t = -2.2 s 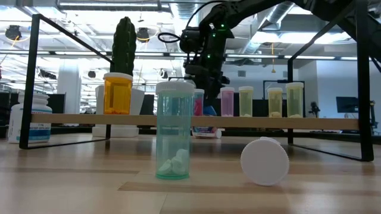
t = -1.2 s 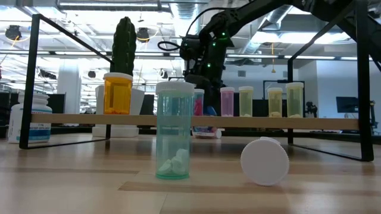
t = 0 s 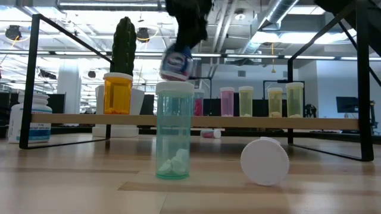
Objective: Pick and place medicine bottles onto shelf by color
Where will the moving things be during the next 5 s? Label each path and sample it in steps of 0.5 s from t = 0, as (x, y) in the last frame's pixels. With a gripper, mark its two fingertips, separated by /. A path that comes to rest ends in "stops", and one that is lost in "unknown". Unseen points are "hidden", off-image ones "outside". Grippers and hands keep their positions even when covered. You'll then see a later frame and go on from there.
Tums bottle with blue lid: (177, 64) (150, 72) (151, 80) (152, 89) (153, 94) stops
yellow pill bottle: hidden hidden hidden hidden hidden hidden hidden hidden hidden (187, 121) (197, 91)
left gripper: (179, 52)/(186, 51) (152, 61)/(160, 59) (153, 70)/(160, 68) (153, 78)/(160, 77) (161, 75)/(168, 75) (180, 67)/(187, 70) (187, 101)/(193, 101) (185, 115)/(191, 115) (182, 121)/(188, 121) (184, 117)/(189, 117) (194, 83)/(200, 82)

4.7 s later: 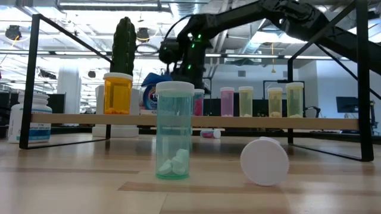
yellow pill bottle: (187, 121) (204, 70) (211, 56) (202, 76) (192, 99) (189, 99) (186, 99) stops
left gripper: (185, 115)/(190, 115) (201, 61)/(207, 60) (207, 46)/(213, 45) (197, 66)/(203, 65) (188, 86)/(194, 85) (193, 68)/(198, 68) (197, 50)/(201, 51) (201, 84)/(206, 86) (201, 117)/(207, 117) (205, 124)/(211, 124) (203, 127)/(210, 127)

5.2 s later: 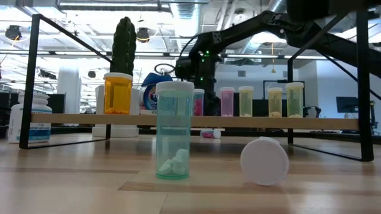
blue bottle with pink pills: (210, 134) (210, 134) (211, 133) (213, 118) (215, 102) hidden hidden hidden hidden hidden hidden
left gripper: (202, 128)/(209, 128) (206, 132)/(211, 131) (211, 134)/(215, 133) (214, 119)/(219, 117) (217, 104)/(223, 102) outside outside outside outside outside outside

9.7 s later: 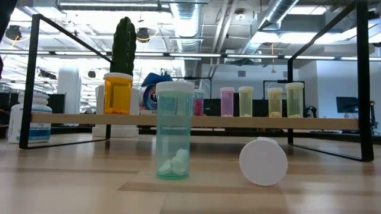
blue bottle with pink pills: hidden hidden hidden hidden (213, 48) (213, 80) (213, 99) stops
left gripper: outside outside outside outside (213, 43)/(217, 42) (213, 76)/(217, 74) (213, 99)/(216, 97) (213, 101)/(217, 99) (216, 58)/(220, 57) outside outside

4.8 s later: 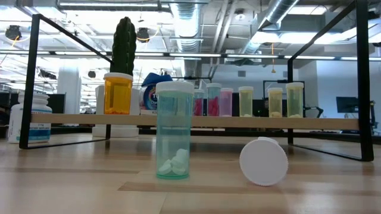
pink pill bottle with white cap: (264, 159) (264, 159) (264, 159) (258, 158) (243, 155) (241, 152) (250, 149) (250, 149) hidden hidden hidden
right gripper: outside outside (260, 120)/(310, 124) (246, 140)/(279, 145) (232, 148)/(255, 153) (231, 149)/(253, 156) (240, 152)/(270, 163) (248, 155)/(263, 160) outside outside outside

